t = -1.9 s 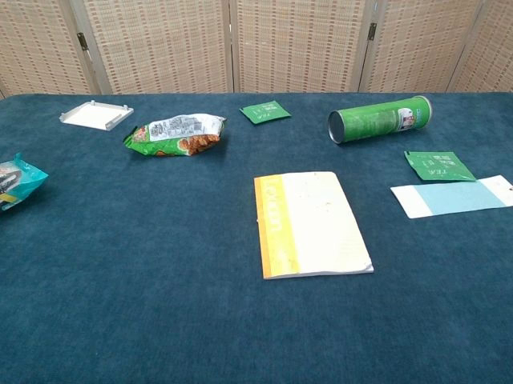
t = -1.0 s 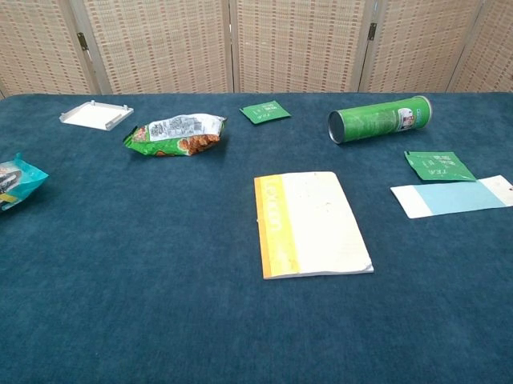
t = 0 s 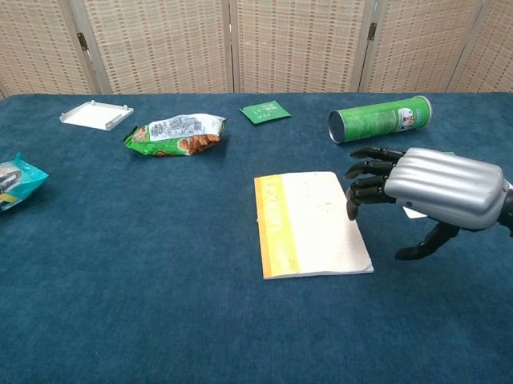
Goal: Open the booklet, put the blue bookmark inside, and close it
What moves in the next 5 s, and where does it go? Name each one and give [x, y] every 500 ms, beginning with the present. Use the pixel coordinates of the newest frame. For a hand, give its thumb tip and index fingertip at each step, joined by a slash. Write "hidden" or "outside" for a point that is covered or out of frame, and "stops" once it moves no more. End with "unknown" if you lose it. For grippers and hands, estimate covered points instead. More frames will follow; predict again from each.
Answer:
white and yellow booklet: [309, 224] [309, 224] [309, 224] [302, 223] [289, 219] [279, 215] [286, 216] [320, 223] [342, 225] [340, 227] [320, 232]
silver and black robot hand: [398, 255]/[352, 218] [387, 256]/[342, 222] [375, 256]/[333, 224] [362, 254]/[326, 229] [344, 248]/[317, 231] [323, 234]/[305, 226] [315, 214]/[306, 215] [349, 202]/[345, 209] [376, 200]/[374, 210] [338, 202]/[335, 211] [252, 223]/[249, 233]

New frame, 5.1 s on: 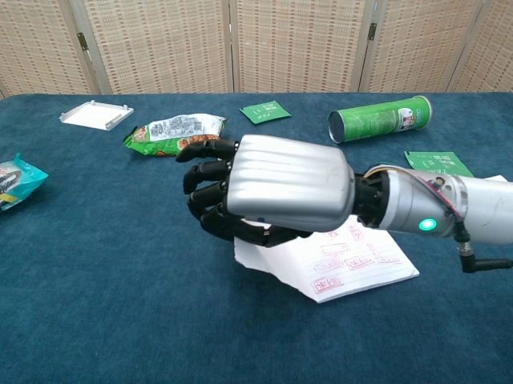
white and yellow booklet: [315, 233] [293, 242] stops
blue and white bookmark: [455, 197] [455, 197] [455, 197] [455, 197] [455, 197] [455, 197] [455, 197] [456, 197] [456, 195] [440, 184] [397, 180]
silver and black robot hand: [232, 228]/[230, 238] [199, 259]/[114, 230] [243, 210]/[151, 134] [366, 162]/[306, 86] [461, 201]/[399, 140] [486, 215]/[433, 168] [469, 218]/[422, 178] [463, 217]/[420, 182] [459, 214]/[421, 183] [444, 205]/[405, 178] [411, 199]/[363, 179]

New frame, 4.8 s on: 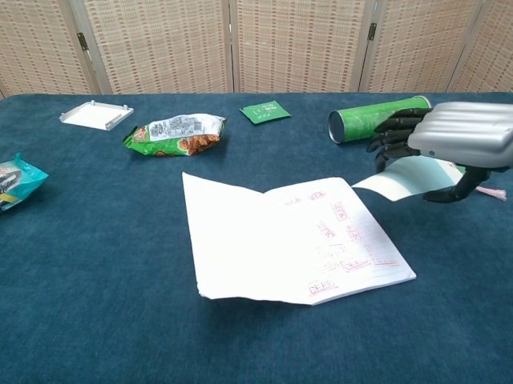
blue and white bookmark: [415, 174] [370, 191] [337, 213] [327, 237] [327, 234] [322, 239] stops
silver and black robot hand: [426, 197]/[380, 170] [389, 203]/[337, 193] [360, 218]/[305, 223] [350, 242]/[296, 256] [351, 239]/[297, 254] [350, 239]/[289, 255] [340, 194]/[277, 187] [370, 179]/[323, 182] [390, 173]/[353, 182] [382, 178]/[348, 186] [367, 182]/[334, 189]

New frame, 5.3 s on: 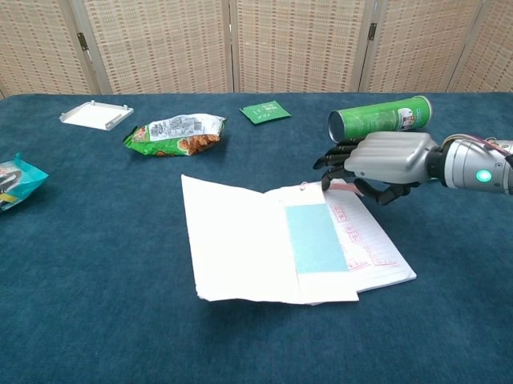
silver and black robot hand: [357, 182]/[325, 190] [338, 182]/[307, 188] [344, 201]/[294, 177] [339, 253]/[263, 190] [332, 288]/[246, 218] [343, 305]/[251, 238] [341, 309]/[249, 246] [338, 306]/[247, 244] [329, 291]/[239, 232] [271, 218]/[192, 180] [193, 214]/[122, 217]

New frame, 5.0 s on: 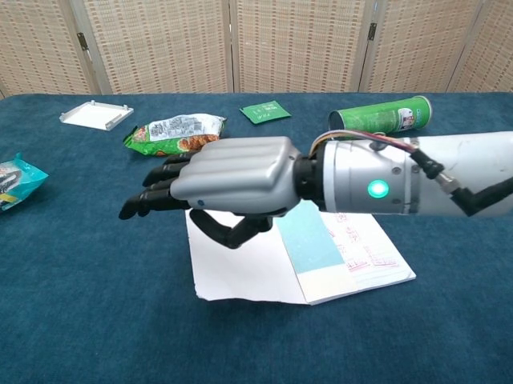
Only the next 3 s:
white and yellow booklet: [289, 242] [290, 242] [301, 238] [335, 235] [340, 235] stops
silver and black robot hand: [193, 214]/[122, 217] [177, 230]/[137, 246] [193, 207]/[177, 225] [247, 158]/[226, 180] [333, 162]/[299, 181] [370, 164]/[332, 169] [454, 142]/[406, 105]

